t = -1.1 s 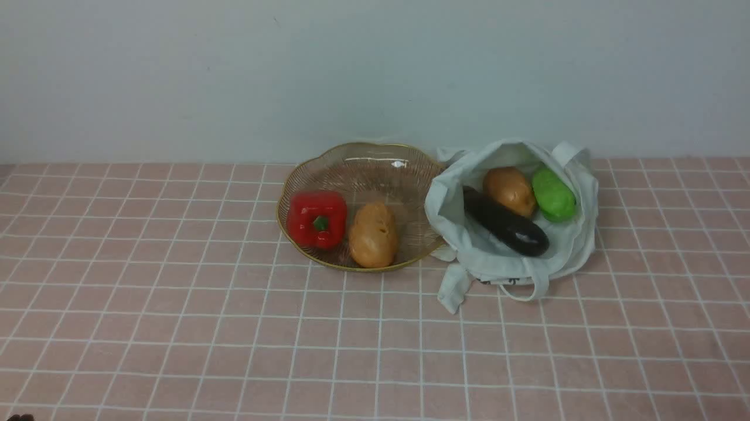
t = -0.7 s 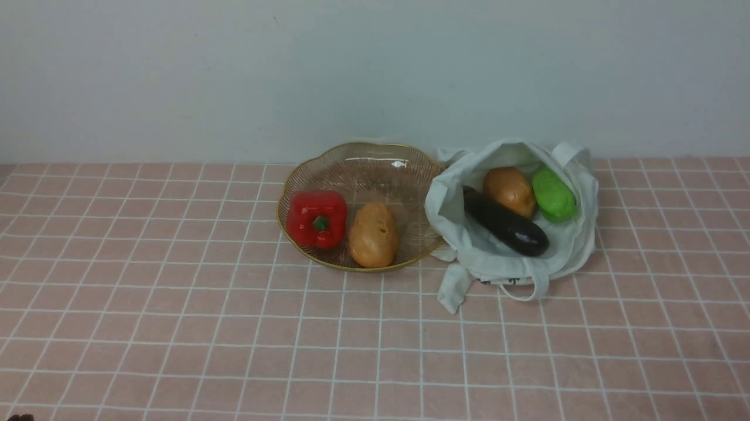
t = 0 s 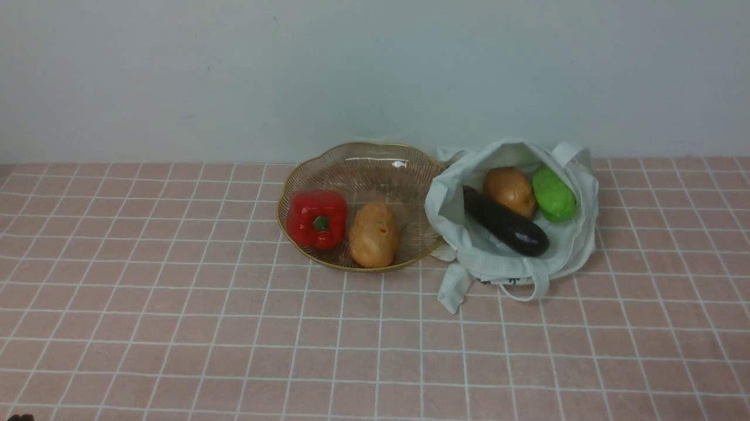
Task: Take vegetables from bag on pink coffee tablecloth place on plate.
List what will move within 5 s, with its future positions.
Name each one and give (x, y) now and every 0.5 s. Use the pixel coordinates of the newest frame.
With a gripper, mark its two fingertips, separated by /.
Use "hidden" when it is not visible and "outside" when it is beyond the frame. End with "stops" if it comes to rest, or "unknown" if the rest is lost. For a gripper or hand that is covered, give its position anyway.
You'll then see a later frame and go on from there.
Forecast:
dark purple eggplant: (506, 222) (506, 222) (506, 222) (506, 222) (506, 222) (535, 227) (574, 233) (614, 239) (399, 206) (396, 189) (401, 201)
robot's right gripper: outside outside (743, 350)/(743, 350) (584, 272)/(596, 270) (521, 208)/(550, 195) (509, 246)/(534, 236) (540, 239)/(568, 231) (627, 261)/(667, 258) (405, 248)/(437, 235) (392, 204)/(423, 196) (404, 182)/(449, 164)

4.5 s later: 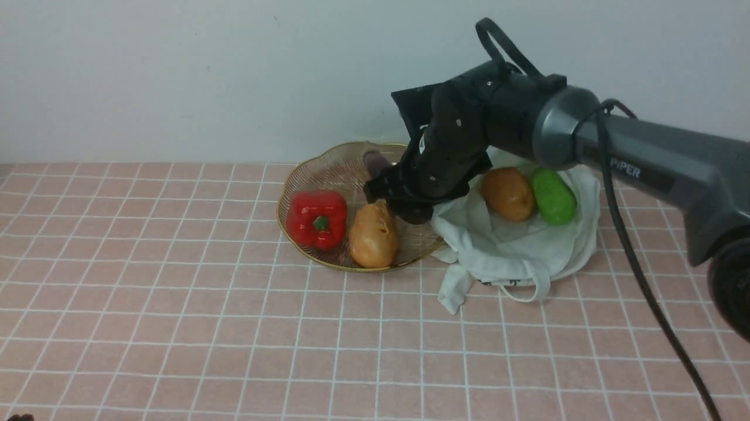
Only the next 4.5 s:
dark purple eggplant: (397, 188) (401, 201) (403, 209) stops
robot's right gripper: (393, 205)/(424, 196) (406, 171)/(449, 153) (566, 126)/(566, 126) (608, 304)/(608, 304) (610, 332)/(610, 332) (635, 340)/(635, 340) outside outside stops

